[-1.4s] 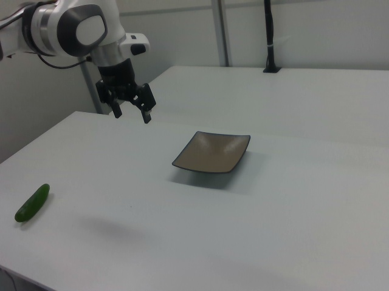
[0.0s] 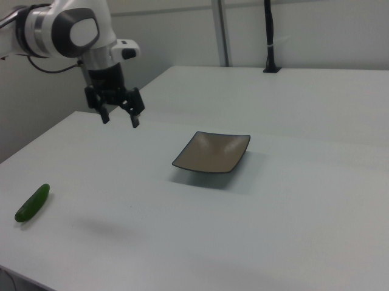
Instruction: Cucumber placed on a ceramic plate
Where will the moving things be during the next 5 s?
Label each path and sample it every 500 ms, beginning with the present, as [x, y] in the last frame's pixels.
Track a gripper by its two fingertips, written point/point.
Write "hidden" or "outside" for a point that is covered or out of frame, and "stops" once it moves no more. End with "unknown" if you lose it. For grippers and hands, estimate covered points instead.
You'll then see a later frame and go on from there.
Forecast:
green cucumber: [33, 203] [33, 203] [33, 203] [33, 203] [33, 203] [33, 203] [32, 203] [32, 195] [35, 176] [54, 144] [87, 137]
gripper: [134, 126]/[107, 123] [99, 127]/[71, 127] [60, 139]/[33, 139] [35, 161]/[11, 161] [44, 181]/[22, 179] [42, 196]/[20, 194] [40, 206]/[20, 204] [36, 208]/[26, 207] [38, 180]/[29, 179] [59, 149]/[48, 147] [95, 145]/[83, 143]

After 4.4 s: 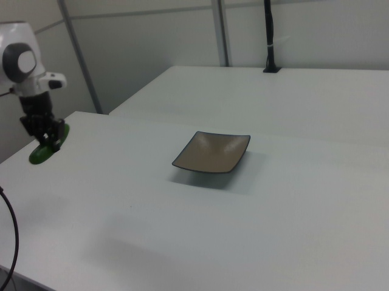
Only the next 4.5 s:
green cucumber: [50, 145] [83, 138] [127, 130] [172, 122] [188, 130] [203, 140] [218, 149] stops
gripper: [56, 152]/[45, 150] [89, 145]/[78, 142] [131, 137]/[120, 135] [180, 129]/[169, 127] [208, 140]/[198, 138] [216, 148]/[205, 146] [226, 141]/[203, 138] [212, 113]/[187, 110] [177, 111]/[151, 104] [150, 123]/[124, 115]

